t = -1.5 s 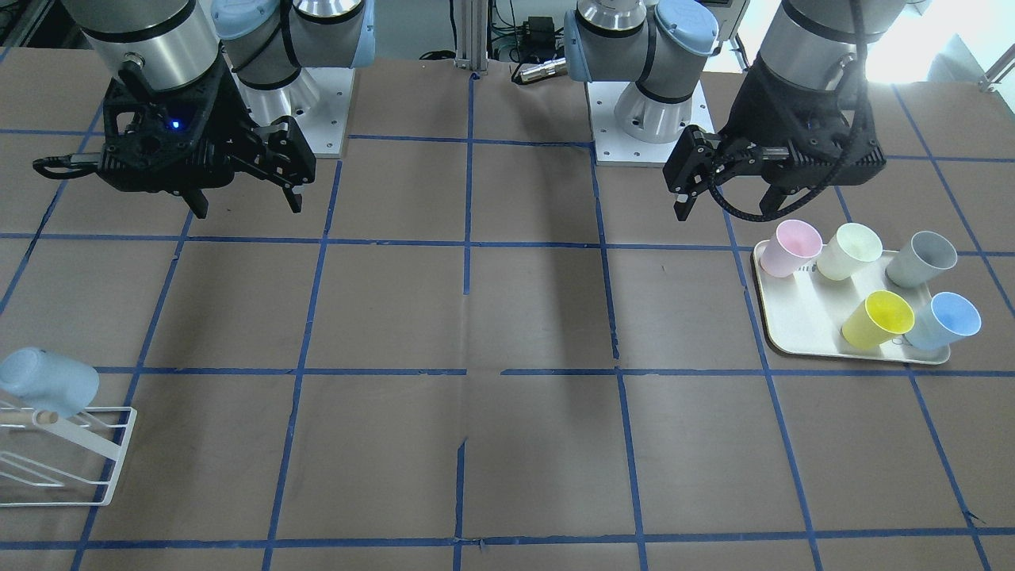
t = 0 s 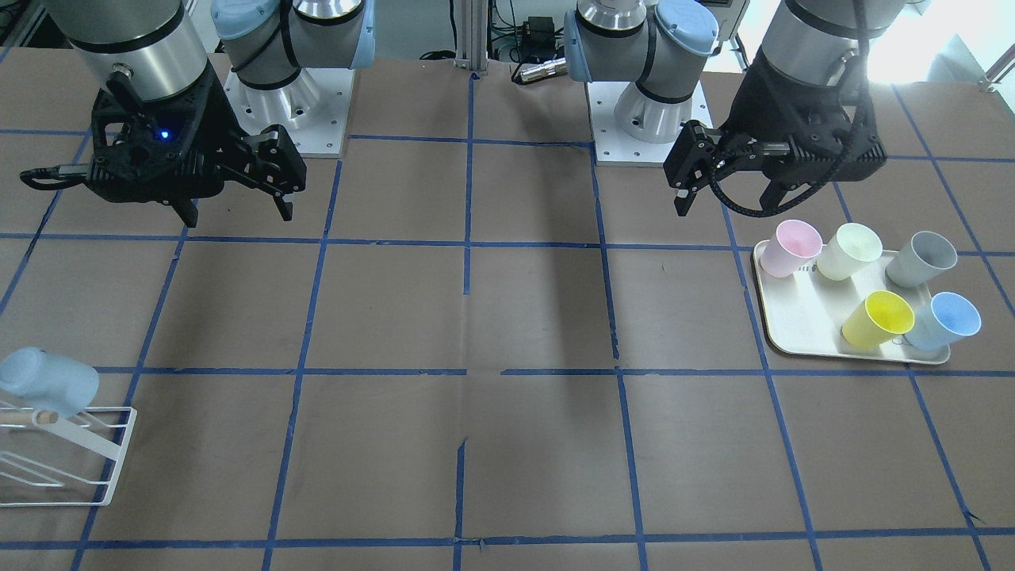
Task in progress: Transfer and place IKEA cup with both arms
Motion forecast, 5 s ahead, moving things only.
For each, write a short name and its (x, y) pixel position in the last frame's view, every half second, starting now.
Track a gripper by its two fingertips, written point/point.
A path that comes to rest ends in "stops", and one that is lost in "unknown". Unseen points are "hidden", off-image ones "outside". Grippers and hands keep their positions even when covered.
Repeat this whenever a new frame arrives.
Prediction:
light blue cup: (48, 381) (48, 381) (48, 381) (48, 381) (48, 381) (48, 381) (48, 381) (47, 381) (41, 379) (35, 378) (31, 366)
robot's right gripper: (284, 216)/(198, 222) (220, 283)/(131, 291) (126, 341)/(36, 341) (66, 338)/outside (55, 344)/outside (59, 351)/outside (64, 348)/outside (66, 352)/outside (69, 357)/(6, 392) (59, 361)/(9, 388) (37, 346)/outside

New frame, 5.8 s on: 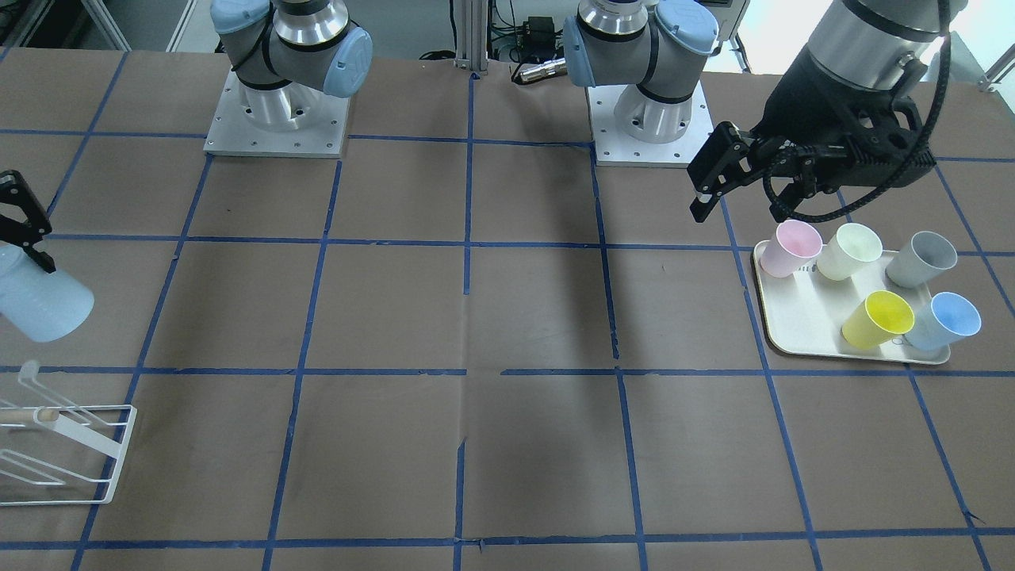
light blue cup: (40, 297) (152, 263) (264, 229) (363, 198) (415, 174) (466, 150) (481, 156) (481, 166) (481, 172) stops
robot's left gripper: (770, 218)/(698, 217) (776, 213)/(712, 198) (778, 228)/(732, 204) (671, 249)/(645, 225) (567, 234)/(549, 200) (548, 236)/(551, 206) (533, 218)/(542, 183) (504, 206)/(512, 166) (498, 210)/(508, 174) (495, 213)/(507, 179) (490, 208)/(497, 183)
robot's right gripper: (53, 269)/outside (153, 249)/(102, 282) (267, 219)/(230, 261) (362, 154)/(343, 205) (450, 123)/(434, 170) (459, 116)/(446, 164) (460, 129)/(448, 175) (460, 146)/(448, 189) (460, 149)/(447, 191) (460, 155)/(448, 195) (460, 160)/(448, 200)

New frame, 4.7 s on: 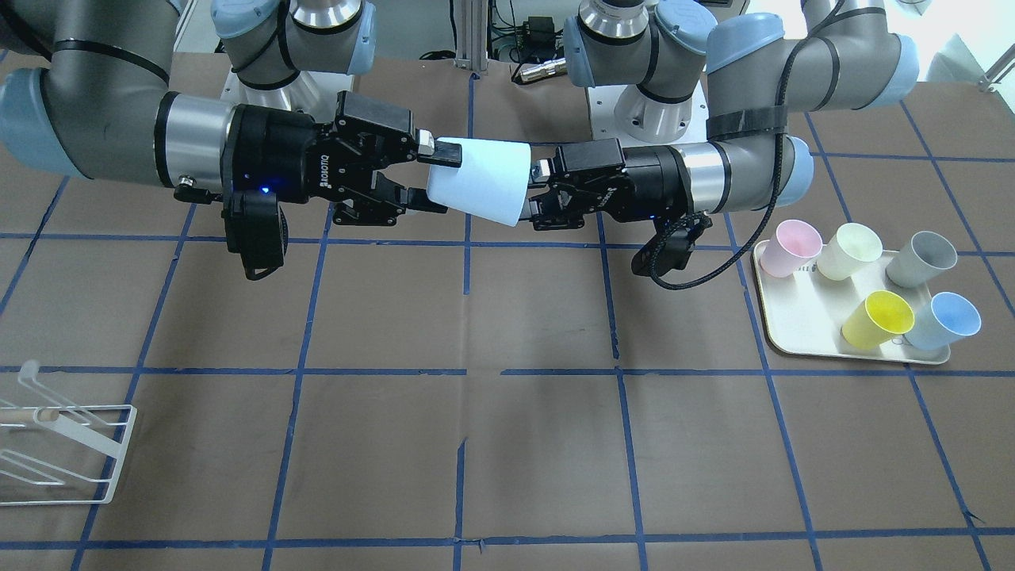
light blue cup: (481, 179) (480, 173) (483, 170) (495, 177) (545, 198) (655, 241) (750, 276) (804, 306) (810, 312) (807, 316) (802, 316)
robot's left gripper: (494, 212)/(504, 180) (489, 201)/(492, 185) (489, 190)/(489, 188) (493, 191)/(494, 189) (550, 217)/(550, 216) (671, 252)/(670, 252) (780, 282)/(778, 282) (830, 308)/(828, 308) (838, 314)/(836, 314) (831, 318)/(829, 318) (827, 317)/(825, 317)
robot's right gripper: (460, 158)/(448, 199) (460, 160)/(448, 200) (451, 150)/(433, 202) (428, 175)/(401, 221) (401, 195)/(358, 230) (345, 223)/(279, 236) (291, 260)/(209, 264) (278, 270)/(191, 272) (277, 258)/(191, 259) (280, 246)/(193, 247) (282, 246)/(195, 247)

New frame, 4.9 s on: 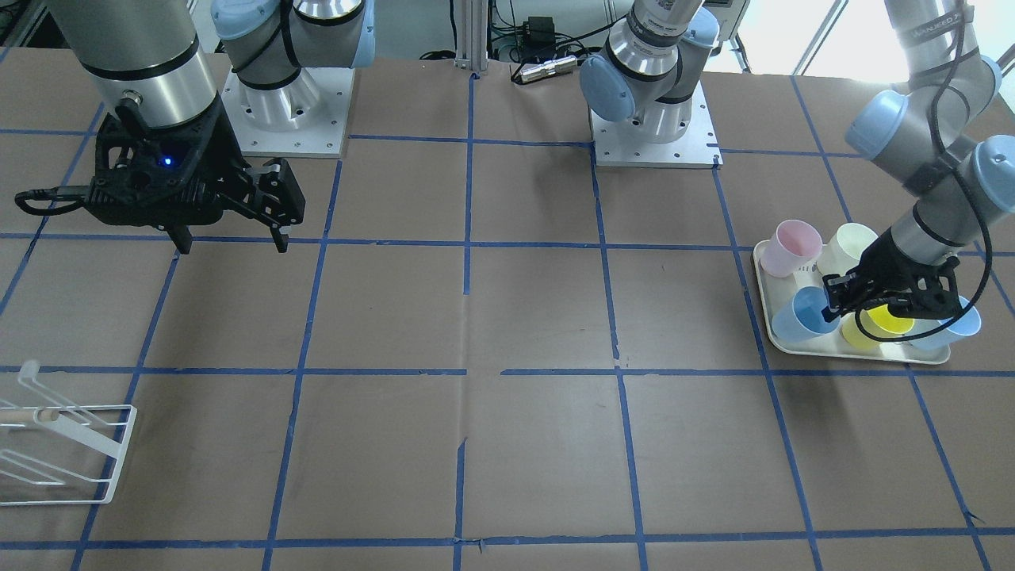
robot's left gripper: (828, 317)/(826, 317) (834, 318)/(819, 317) (860, 312)/(812, 309) (850, 296)/(790, 297) (758, 258)/(687, 264) (735, 230)/(663, 235) (751, 209)/(678, 215) stops

